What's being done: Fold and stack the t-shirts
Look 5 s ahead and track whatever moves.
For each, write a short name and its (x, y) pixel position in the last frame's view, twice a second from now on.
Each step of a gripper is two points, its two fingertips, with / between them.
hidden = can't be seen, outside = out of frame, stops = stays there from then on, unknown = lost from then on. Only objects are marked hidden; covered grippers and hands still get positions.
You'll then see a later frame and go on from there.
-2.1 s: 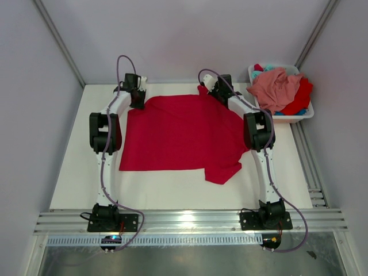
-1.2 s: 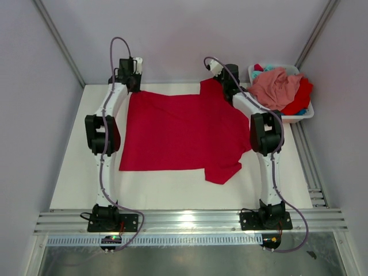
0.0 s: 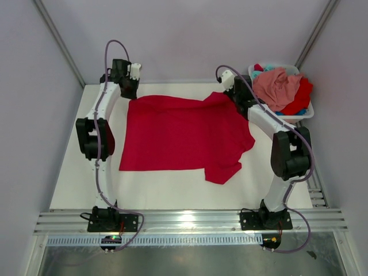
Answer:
crimson t-shirt: (188, 135) (189, 139) (189, 141) (190, 143) (190, 144) stops
robot's left gripper: (136, 98)/(136, 98) (132, 103)/(132, 103) (128, 111)/(128, 111) (122, 117)/(122, 117) (124, 115)/(125, 115) (122, 114)/(133, 114) (130, 111)/(142, 112) (137, 116)/(148, 118) (139, 119)/(150, 120) (141, 125)/(152, 127) (140, 133)/(149, 135)
robot's right gripper: (238, 93)/(238, 93) (239, 98)/(239, 98) (250, 109)/(250, 109) (253, 111)/(253, 111) (250, 115)/(250, 115) (240, 116)/(251, 108) (233, 111)/(243, 105) (229, 112)/(239, 106) (223, 113)/(233, 107) stops

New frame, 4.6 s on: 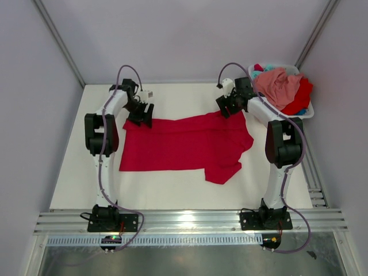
robot's left gripper: (141, 126)/(152, 128) (140, 136)/(148, 137) (141, 128)/(146, 129) (139, 126)/(147, 129) (133, 129)/(143, 133) (131, 124)/(141, 127) (125, 126)/(133, 129) (126, 129)/(134, 132) (127, 132)/(135, 134) (132, 131)/(132, 131) (132, 131)/(132, 131)
robot's right gripper: (222, 115)/(232, 108) (222, 116)/(231, 109) (219, 118)/(228, 110) (218, 123)/(227, 116) (225, 127)/(234, 119) (225, 126)/(234, 117) (224, 125)/(233, 117) (224, 126)/(233, 117) (224, 122)/(233, 114) (224, 124)/(233, 115) (221, 127)/(230, 118)

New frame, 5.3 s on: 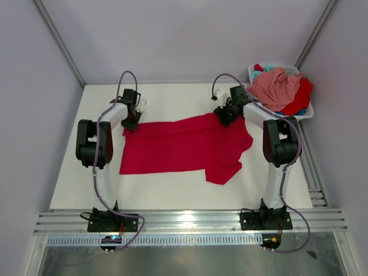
robot's right gripper: (222, 124)/(229, 117) (223, 110)/(233, 101) (223, 110)/(233, 102) (222, 118)/(227, 114) (224, 117)/(225, 116) (223, 119)/(226, 117) (223, 119)/(225, 117) (217, 122)/(225, 112) (214, 119)/(221, 109) (215, 127)/(218, 117) (215, 129)/(218, 120)

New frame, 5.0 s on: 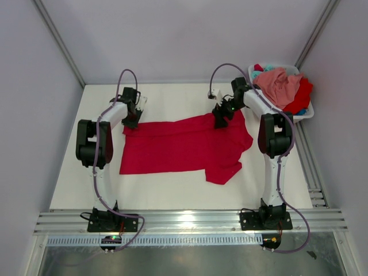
robot's right gripper: (214, 128)/(218, 118) (212, 124)/(213, 122) (211, 127)/(214, 118) (210, 123)/(214, 114) (211, 124)/(215, 114) (214, 123)/(214, 123) (213, 125)/(216, 119) (214, 123)/(218, 116) (214, 109)/(222, 99) (218, 110)/(226, 101) (222, 111)/(232, 103)

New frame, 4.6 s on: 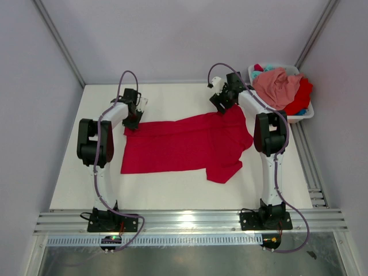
crimson t-shirt: (192, 145) (192, 145) (192, 145) (192, 145) (192, 145) (192, 145) (192, 145) (192, 145) (191, 143) (189, 126) (182, 111)
robot's left gripper: (134, 130)/(134, 130) (134, 130)/(134, 130) (134, 130)/(134, 130) (134, 130)/(134, 130) (134, 130)/(134, 130) (134, 130)/(134, 130) (134, 130)/(134, 130) (134, 130)/(134, 130) (133, 125)/(133, 125) (124, 88)/(124, 89) (111, 78)/(111, 78)
robot's right gripper: (218, 111)/(227, 101) (225, 112)/(234, 104) (232, 107)/(242, 99) (227, 106)/(239, 98) (224, 114)/(234, 106) (226, 114)/(237, 107) (227, 112)/(237, 105) (232, 110)/(232, 109) (232, 105)/(232, 105) (242, 72)/(242, 72) (251, 67)/(251, 67)

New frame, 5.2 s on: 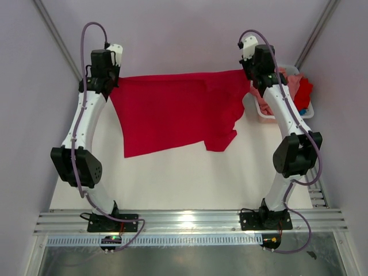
crimson t-shirt: (179, 109) (181, 105) (191, 87) (188, 141) (187, 155) (183, 130) (191, 121) (189, 114) (186, 117) (187, 134) (189, 157)
robot's left gripper: (110, 79)/(110, 79) (108, 73)/(108, 73) (85, 66)/(85, 66) (60, 116)/(60, 116) (88, 100)/(88, 100) (112, 91)/(113, 91) (119, 94)/(119, 94) (108, 85)/(108, 85) (86, 89)/(86, 89) (71, 128)/(71, 128) (80, 149)/(80, 149)
robot's right gripper: (251, 68)/(251, 68) (255, 59)/(255, 59) (287, 51)/(287, 51) (316, 94)/(316, 94) (283, 84)/(283, 84) (250, 93)/(250, 93) (254, 93)/(254, 93) (262, 80)/(262, 80) (285, 70)/(285, 70) (302, 99)/(302, 99) (296, 119)/(296, 119)

